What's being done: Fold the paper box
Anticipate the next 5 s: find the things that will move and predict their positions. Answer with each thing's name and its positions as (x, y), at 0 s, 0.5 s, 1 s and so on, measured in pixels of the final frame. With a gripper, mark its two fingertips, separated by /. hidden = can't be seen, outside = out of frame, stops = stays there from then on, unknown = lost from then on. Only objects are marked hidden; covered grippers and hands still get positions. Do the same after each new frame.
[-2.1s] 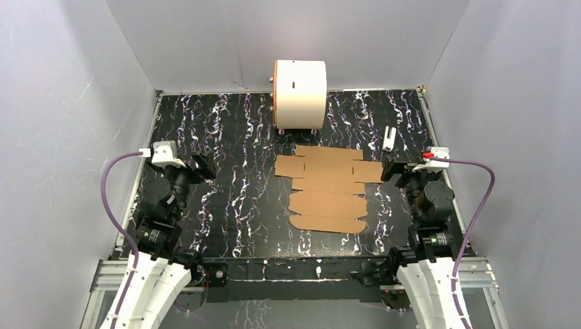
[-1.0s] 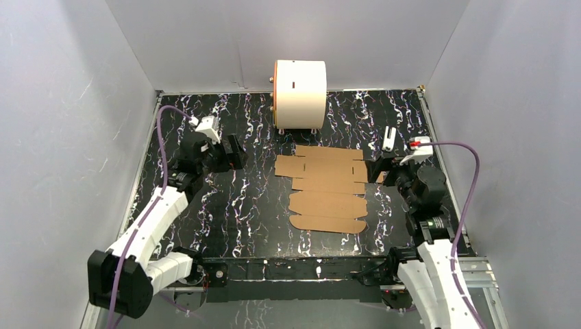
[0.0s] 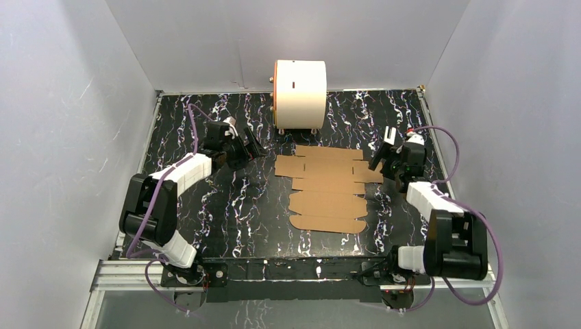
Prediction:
flat brown cardboard box blank: (329, 187) (329, 187) (317, 192) (302, 198) (299, 200) stops
robot's left gripper: (249, 164)/(267, 153) (244, 162)/(264, 152) (242, 165)/(263, 156) (238, 175)/(260, 167) (237, 166)/(258, 157) (247, 164)/(266, 154) (253, 165)/(270, 153) (259, 164)/(275, 153) (262, 165)/(276, 154) (266, 161)/(273, 157) (273, 159)/(276, 158)
robot's right gripper: (371, 161)/(392, 170) (368, 160)/(387, 167) (350, 162)/(367, 164) (334, 171)/(351, 171) (329, 158)/(347, 158) (310, 159)/(325, 160) (304, 158)/(319, 160) (301, 160)/(316, 161) stops

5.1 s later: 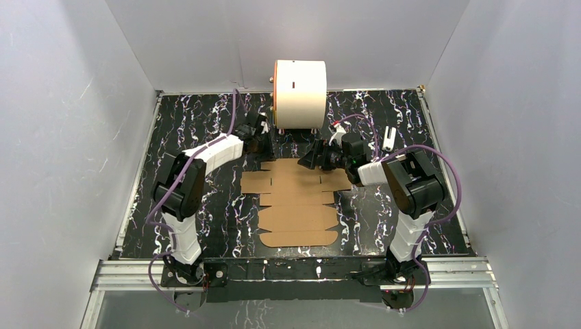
robot's left gripper: (273, 160)/(275, 159) (259, 163)/(270, 161) (260, 164)/(268, 160) (263, 163)/(265, 162) (267, 164)/(268, 164) (272, 161)/(273, 160) (277, 159)/(278, 159) (265, 166)/(272, 164) (245, 178)/(257, 172) (243, 191)/(255, 184) (245, 196)/(257, 188)
robot's right gripper: (299, 161)/(313, 161) (299, 161)/(313, 162) (299, 161)/(313, 162) (299, 161)/(313, 161) (299, 161)/(313, 161) (298, 161)/(313, 161) (298, 161)/(312, 161) (297, 162)/(312, 161) (298, 171)/(313, 169) (300, 178)/(314, 176) (300, 179)/(314, 176)

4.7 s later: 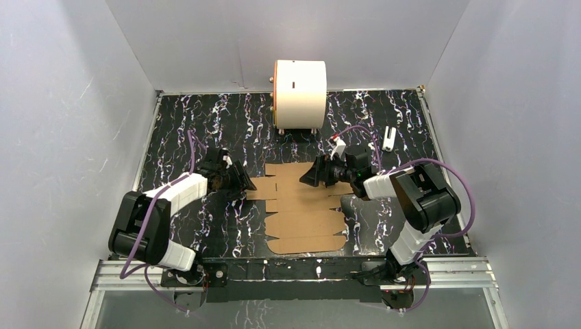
robot's left gripper: (243, 195)/(255, 188) (248, 196)/(257, 190) (253, 186)/(259, 182) (253, 190)/(255, 189) (257, 186)/(258, 186) (260, 186)/(262, 186) (264, 184)/(265, 185) (273, 183)/(277, 184) (282, 183)/(288, 184) (277, 181)/(288, 183) (253, 191)/(269, 190)

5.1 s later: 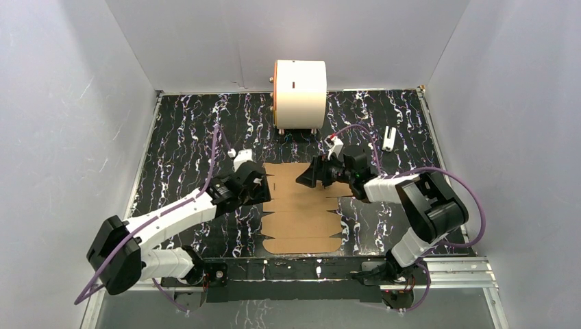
robot's left gripper: (252, 195)/(268, 192) (258, 202)/(273, 198) (261, 205)/(275, 201) (266, 206)/(277, 203) (274, 201)/(278, 200) (279, 201)/(280, 201) (273, 200)/(279, 200) (263, 182)/(280, 179) (283, 168)/(296, 165) stops
robot's right gripper: (297, 179)/(310, 176) (300, 190)/(313, 187) (298, 191)/(311, 187) (296, 191)/(310, 187) (295, 191)/(308, 187) (294, 191)/(307, 187) (293, 190)/(306, 186) (300, 173)/(318, 168) (321, 161)/(339, 163) (322, 161)/(336, 163) (322, 161)/(330, 163)

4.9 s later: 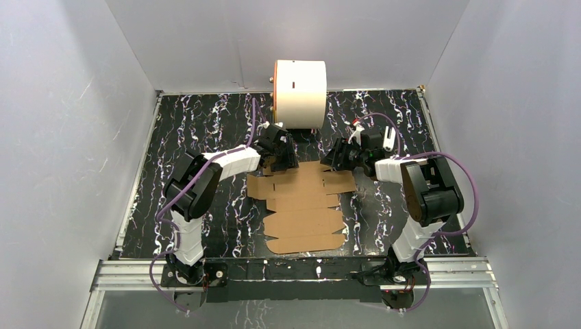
robot's left gripper: (287, 168)/(297, 166) (287, 168)/(298, 166) (288, 168)/(298, 165) (283, 169)/(295, 166) (282, 171)/(298, 167) (287, 183)/(303, 180) stops
robot's right gripper: (321, 161)/(332, 163) (320, 163)/(324, 164) (316, 162)/(318, 162) (314, 162)/(323, 160) (333, 169)/(347, 169) (348, 176)/(359, 178) (342, 177)/(352, 179) (346, 177)/(350, 178) (339, 180)/(341, 180) (337, 180)/(339, 179) (326, 176)/(329, 175)

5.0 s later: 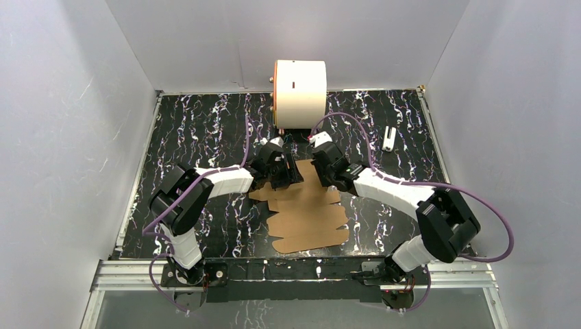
robot's left gripper: (290, 183)/(303, 180) (290, 183)/(302, 180) (284, 186)/(299, 183) (286, 191)/(302, 189) (286, 198)/(302, 196) (286, 198)/(302, 196) (286, 198)/(302, 196) (286, 198)/(302, 196) (287, 197)/(303, 195) (277, 194)/(294, 191) (251, 177)/(268, 171)
robot's right gripper: (324, 176)/(327, 175) (310, 182)/(315, 179) (313, 173)/(326, 168) (325, 193)/(346, 188) (325, 199)/(346, 197) (319, 199)/(337, 198) (323, 199)/(334, 198) (318, 199)/(324, 199) (316, 201)/(322, 200) (316, 190)/(330, 187) (315, 186)/(335, 179)

